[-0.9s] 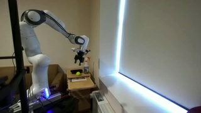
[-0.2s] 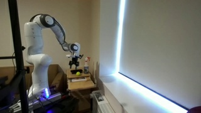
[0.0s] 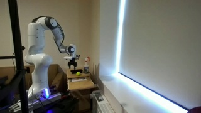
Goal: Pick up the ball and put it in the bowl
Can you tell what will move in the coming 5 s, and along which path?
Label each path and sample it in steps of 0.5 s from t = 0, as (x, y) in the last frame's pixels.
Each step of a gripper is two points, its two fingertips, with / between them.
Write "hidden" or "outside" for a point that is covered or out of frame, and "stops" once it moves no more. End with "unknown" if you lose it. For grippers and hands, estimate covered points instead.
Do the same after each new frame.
yellow-green tennis ball: (78, 74) (78, 74) (78, 74) (78, 74) (78, 74) (78, 73) (77, 71) (75, 70) (74, 67) (73, 64) (74, 67)
gripper: (75, 69)/(70, 69) (76, 69)/(72, 68) (76, 73)/(72, 71) (79, 72)/(75, 71) (80, 72)/(76, 71) (81, 73)/(77, 72) (80, 74)/(78, 73) (78, 70)/(75, 69) (75, 64)/(72, 63) (75, 63)/(72, 62) (77, 68)/(74, 67)

